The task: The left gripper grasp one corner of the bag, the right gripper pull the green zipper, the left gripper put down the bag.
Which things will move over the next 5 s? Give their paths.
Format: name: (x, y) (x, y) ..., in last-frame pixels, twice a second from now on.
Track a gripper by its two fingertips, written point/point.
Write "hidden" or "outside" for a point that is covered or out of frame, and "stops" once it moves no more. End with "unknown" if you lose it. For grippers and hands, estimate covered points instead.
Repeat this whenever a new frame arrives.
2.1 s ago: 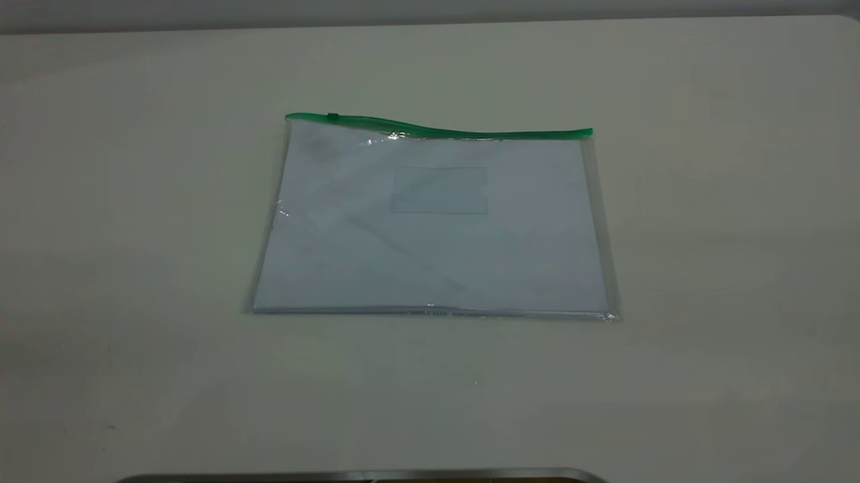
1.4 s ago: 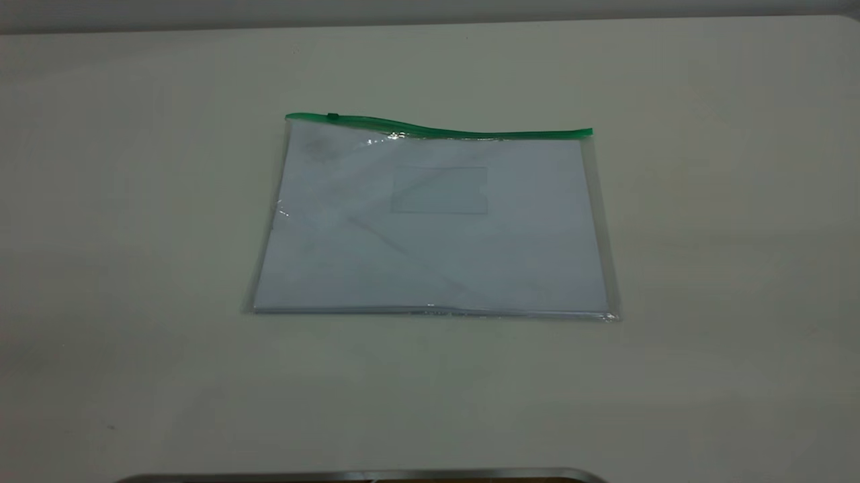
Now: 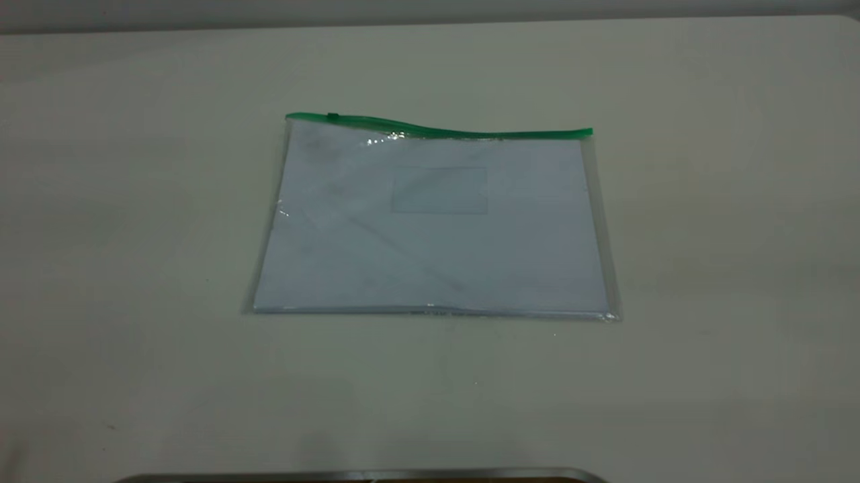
clear document bag with green zipper: (435, 221) (435, 221) (435, 221) (435, 221) (435, 221) (435, 221) (436, 217) (430, 210) (413, 212) (469, 238) (500, 256)
robot's left gripper: outside outside (146, 27)/(194, 15) (221, 120)/(258, 112) (259, 150)/(291, 141) (292, 158)/(320, 145) (311, 166)/(331, 153) (330, 118)/(331, 117) (339, 94)/(339, 96) (414, 107)/(412, 110) (453, 118)/(451, 121)
robot's right gripper: outside outside outside outside outside outside outside outside (792, 53)/(846, 39) (579, 64)/(609, 47) (513, 109)/(539, 93)

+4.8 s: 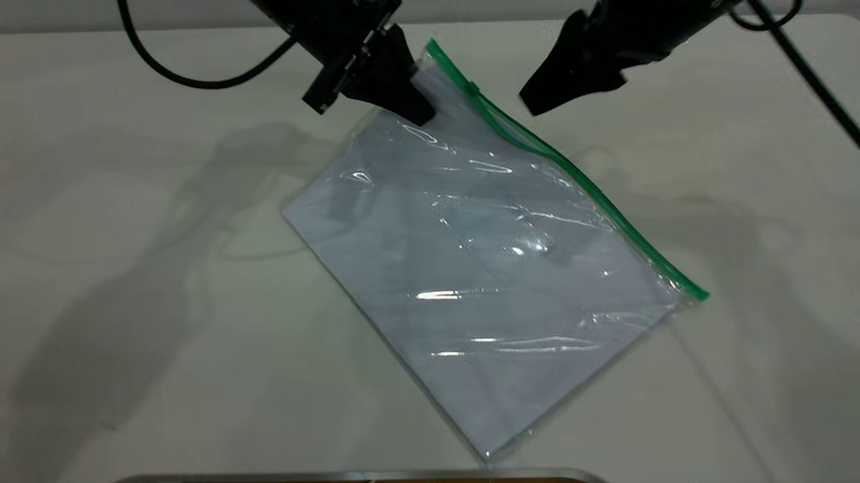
clear document bag with green zipper: (488, 252) (514, 261) (535, 266) (539, 263) (536, 260) (526, 258) (508, 255) (490, 248) (467, 228) (471, 224) (478, 219)
robot's left gripper: (435, 114)/(433, 118) (471, 117)/(470, 121) (500, 112)/(498, 116) (500, 111)/(499, 114) (497, 109)/(497, 112) (489, 105)/(489, 108) (483, 98)/(483, 100) (466, 93)/(466, 95) (432, 78)/(432, 80) (418, 77)/(418, 79) (410, 78)/(410, 80)
robot's right gripper: (529, 101)/(555, 83) (504, 105)/(530, 92) (504, 102)/(526, 92) (519, 96)/(522, 94) (529, 101)/(530, 101) (534, 110)/(536, 109) (533, 110)/(535, 109) (531, 128)/(533, 127) (556, 177)/(558, 175) (617, 223)/(619, 221) (696, 248)/(699, 246)

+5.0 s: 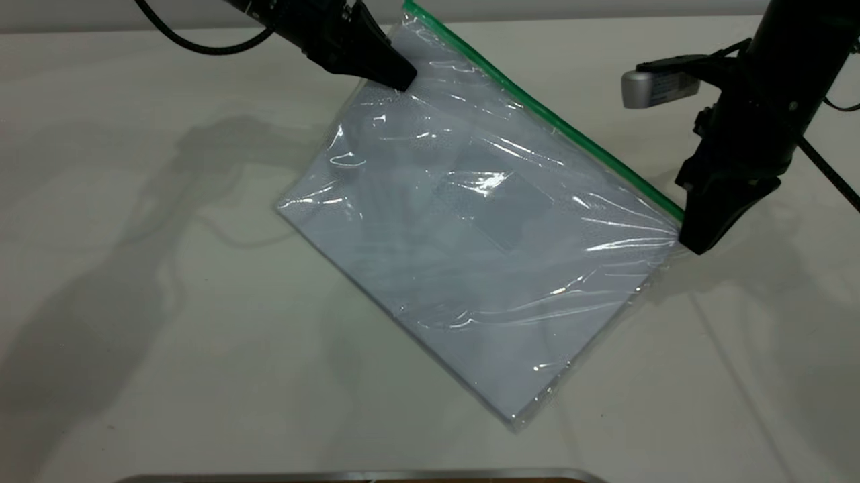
clear document bag with green zipper: (478, 219) (476, 227) (475, 236) (473, 243) stops
robot's left gripper: (410, 77)/(411, 79) (403, 81)/(403, 86) (393, 56)/(410, 85) outside outside outside outside outside outside outside outside
robot's right gripper: (695, 248)/(698, 246) (699, 248)/(712, 241) (669, 185)/(702, 168) outside outside outside outside outside outside outside outside

